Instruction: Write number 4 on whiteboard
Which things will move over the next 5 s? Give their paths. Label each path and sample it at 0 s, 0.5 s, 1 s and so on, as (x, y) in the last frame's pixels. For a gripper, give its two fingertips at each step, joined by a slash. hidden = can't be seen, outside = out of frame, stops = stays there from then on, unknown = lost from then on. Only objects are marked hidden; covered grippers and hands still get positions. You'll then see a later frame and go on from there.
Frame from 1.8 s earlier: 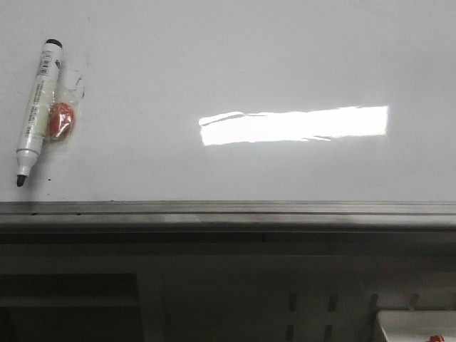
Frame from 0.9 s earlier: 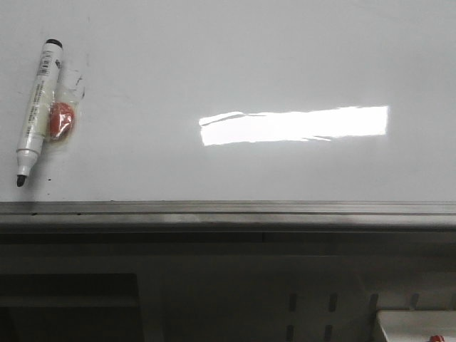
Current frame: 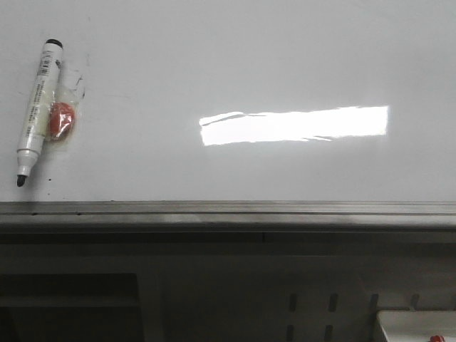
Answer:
white marker with taped red magnet: (43, 110) (43, 110) (43, 110) (43, 110) (43, 110) (47, 108) (83, 69) (125, 44) (128, 51) (131, 54) (157, 56)
left gripper: outside outside outside outside (48, 131)/(0, 100) (58, 147)/(18, 115) (84, 125)/(51, 101) (122, 105)/(88, 66) (124, 111)/(91, 69) (123, 116)/(94, 75) outside
right gripper: outside outside outside outside outside outside outside (249, 0)/(301, 1) (157, 6)/(207, 11) (148, 13)/(185, 17) (169, 19)/(202, 24)

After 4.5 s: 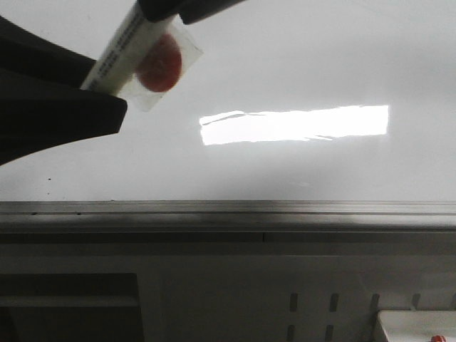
white marker with taped red magnet: (131, 54) (157, 56) (183, 57) (209, 58) (212, 75) (214, 91) (188, 88) (135, 83) (118, 76) (73, 86) (54, 94)
left gripper: (123, 116)/(94, 75) outside outside outside outside outside (52, 91)/(10, 41) (122, 128)/(81, 93) (133, 133)/(91, 108) (93, 133)/(61, 78) (78, 131)/(55, 53)
right gripper: (148, 13)/(185, 17) (169, 19)/(202, 24) (190, 26)/(219, 31) (210, 33)/(236, 38) (212, 50)/(238, 54) (215, 67)/(241, 70) (187, 61)/(217, 64) (132, 47)/(168, 51) (111, 36)/(164, 42) outside outside

